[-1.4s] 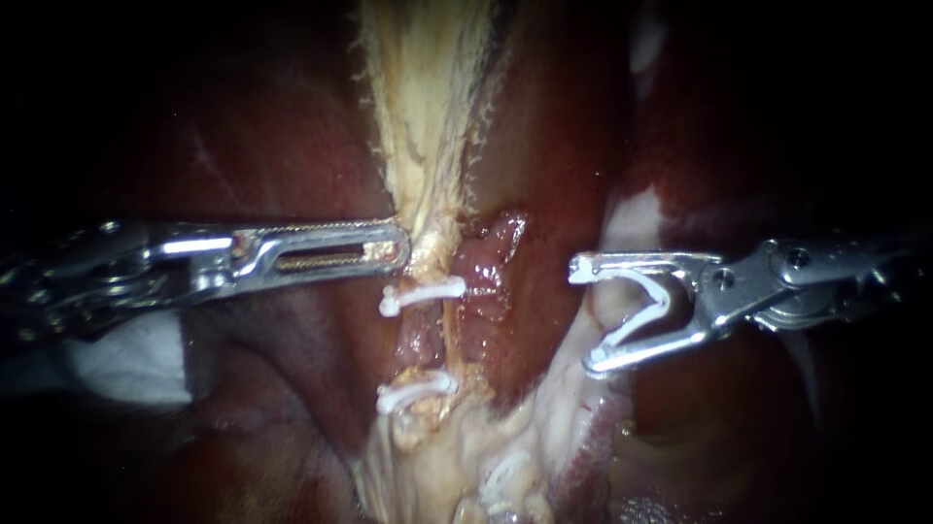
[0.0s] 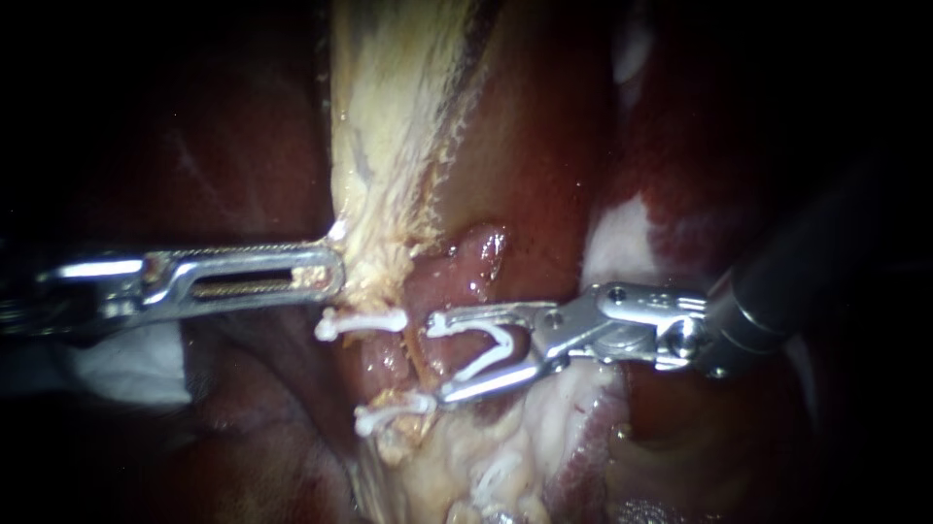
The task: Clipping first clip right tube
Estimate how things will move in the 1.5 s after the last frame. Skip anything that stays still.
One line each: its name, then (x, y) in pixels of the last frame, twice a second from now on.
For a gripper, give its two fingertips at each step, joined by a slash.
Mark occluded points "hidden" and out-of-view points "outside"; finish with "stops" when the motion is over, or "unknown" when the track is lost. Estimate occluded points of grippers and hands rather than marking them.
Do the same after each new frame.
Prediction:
open white surgical clip: (469, 354) (441, 366) (424, 385) (418, 399)
right gripper: (430, 320)/(440, 400) (400, 332)/(411, 412) (383, 354)/(397, 430) (378, 371)/(395, 444)

